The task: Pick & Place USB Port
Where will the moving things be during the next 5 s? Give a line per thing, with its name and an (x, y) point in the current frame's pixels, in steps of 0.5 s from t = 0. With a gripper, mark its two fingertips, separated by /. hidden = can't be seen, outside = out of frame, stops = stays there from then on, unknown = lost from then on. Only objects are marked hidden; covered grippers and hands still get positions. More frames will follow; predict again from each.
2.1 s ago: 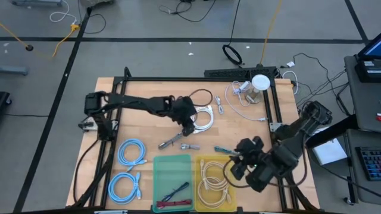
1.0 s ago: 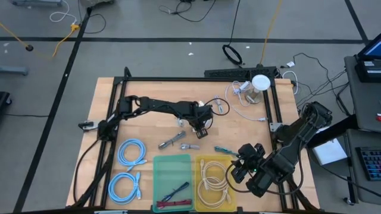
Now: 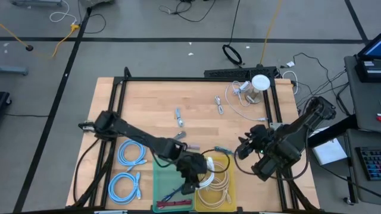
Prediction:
white coiled cable: (201, 174) (206, 171) (211, 168) (212, 168) (212, 173) stops
robot's left gripper: (200, 184)/(200, 186) (212, 180)/(212, 181) (212, 179)/(212, 180) (210, 177)/(210, 179) (210, 185)/(209, 188) (208, 170)/(207, 174) (187, 165)/(186, 169) (184, 166)/(184, 170) (183, 165)/(184, 170) (184, 164)/(184, 169) (172, 143)/(174, 147)
robot's right gripper: (239, 136)/(245, 132) (241, 128)/(247, 124) (239, 130)/(245, 127) (237, 132)/(243, 128) (236, 133)/(241, 129) (230, 126)/(236, 122) (233, 114)/(239, 112) (220, 109)/(225, 107) (215, 110)/(220, 107) (219, 113)/(219, 113) (211, 132)/(211, 132)

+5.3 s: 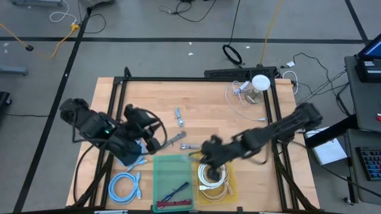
small white cable bundle: (193, 159) (174, 169) (171, 169) (174, 173) (176, 175) stops
grey cable bundle: (172, 140) (172, 140) (172, 140) (172, 140) (172, 140) (172, 140) (172, 140) (172, 140) (172, 140) (172, 141) (171, 153)
robot's left gripper: (161, 120)/(163, 123) (156, 122)/(159, 125) (154, 127)/(156, 131) (154, 128)/(156, 131) (153, 130)/(156, 133) (160, 123)/(163, 126) (165, 132)/(170, 138) (172, 139)/(177, 148) (174, 143)/(176, 146) (175, 136)/(175, 136) (169, 158)/(169, 158)
robot's right gripper: (199, 163)/(199, 163) (181, 171)/(181, 171) (178, 171)/(178, 171) (179, 171)/(179, 171) (179, 174)/(180, 168) (189, 166)/(191, 157) (224, 154)/(229, 145) (216, 157)/(221, 149) (213, 156)/(217, 148) (210, 157)/(215, 149) (210, 154)/(215, 146)

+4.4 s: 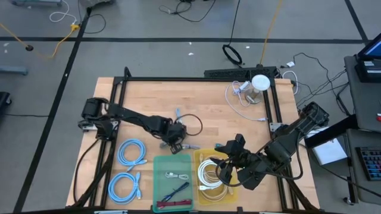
grey cable bundle: (173, 140) (171, 146) (170, 180) (174, 197) stops
blue coiled cable: (132, 153) (132, 153) (132, 153) (132, 153) (132, 153) (132, 153) (132, 153) (133, 153) (134, 152) (135, 152) (138, 125)
robot's left gripper: (175, 140)/(175, 140) (172, 146)/(172, 146) (174, 186)/(174, 186) (174, 200)/(174, 200) (174, 196)/(174, 199) (171, 167)/(172, 173) (126, 140)/(128, 145) (126, 159)/(128, 165) (132, 160)/(134, 165) (137, 161)/(138, 162) (156, 139)/(156, 140)
robot's right gripper: (210, 158)/(215, 150) (210, 156)/(214, 147) (207, 147)/(212, 139) (205, 146)/(210, 138) (204, 145)/(209, 137) (204, 145)/(209, 137) (204, 145)/(209, 137) (205, 145)/(209, 137) (205, 146)/(209, 138) (205, 147)/(209, 139) (196, 154)/(200, 146)

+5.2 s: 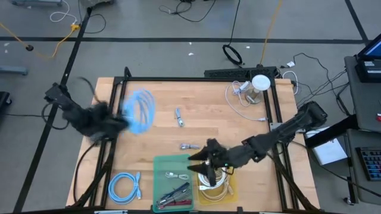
blue coiled cable: (138, 111) (167, 143) (182, 137) (190, 135) (195, 137) (198, 168) (209, 180) (213, 181) (215, 182) (220, 182) (219, 181)
robot's left gripper: (135, 125)/(134, 126) (158, 154)/(156, 155) (182, 149)/(183, 149) (192, 145)/(192, 147) (198, 153)/(199, 155) (177, 172)/(177, 176) (169, 154)/(169, 156) (169, 152)/(169, 153) (171, 149)/(171, 150) stops
robot's right gripper: (187, 166)/(188, 158) (205, 137)/(200, 134) (200, 158)/(196, 155) (196, 148)/(196, 144) (195, 144)/(195, 142) (200, 164)/(200, 164) (215, 183)/(216, 183) (218, 183)/(220, 182) (217, 191)/(218, 189) (222, 192)/(226, 190) (223, 178)/(228, 175)

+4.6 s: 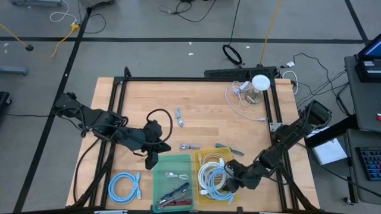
blue coiled cable: (221, 182) (219, 181) (217, 179) stops
robot's left gripper: (171, 148)/(171, 149) (172, 147)/(172, 148) (172, 147)/(172, 148) (187, 173)/(187, 173) (213, 184)/(213, 184) (219, 169)/(219, 169) (211, 169)/(211, 169) (217, 175)/(217, 175) (172, 130)/(172, 130) (153, 137)/(154, 137) (152, 154)/(152, 154)
robot's right gripper: (222, 190)/(226, 188) (223, 174)/(227, 170) (219, 165)/(223, 160) (214, 171)/(216, 165) (233, 177)/(233, 177) (229, 174)/(229, 174) (228, 169)/(228, 169) (223, 169)/(223, 169) (209, 151)/(209, 151) (195, 124)/(199, 121) (178, 125)/(184, 120)

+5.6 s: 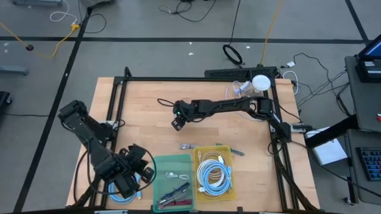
small light blue cable bundle: hidden hidden hidden (173, 149) (176, 177) (177, 179) stops
robot's left gripper: (147, 162)/(147, 162) (146, 164)/(146, 164) (147, 164)/(147, 164) (146, 155)/(146, 155) (147, 152)/(147, 153) (146, 156)/(147, 157) (152, 149)/(153, 149) (179, 134)/(180, 139) (185, 144)/(185, 150) (191, 143)/(191, 149) (189, 145)/(189, 148)
robot's right gripper: (178, 120)/(183, 116) (176, 125)/(181, 120) (180, 130)/(180, 129) (178, 154)/(179, 153) (180, 184)/(180, 183) (181, 187)/(181, 184) (174, 184)/(175, 174) (220, 158)/(222, 149) (221, 174)/(226, 165) (215, 175)/(218, 168) (212, 176)/(215, 168)

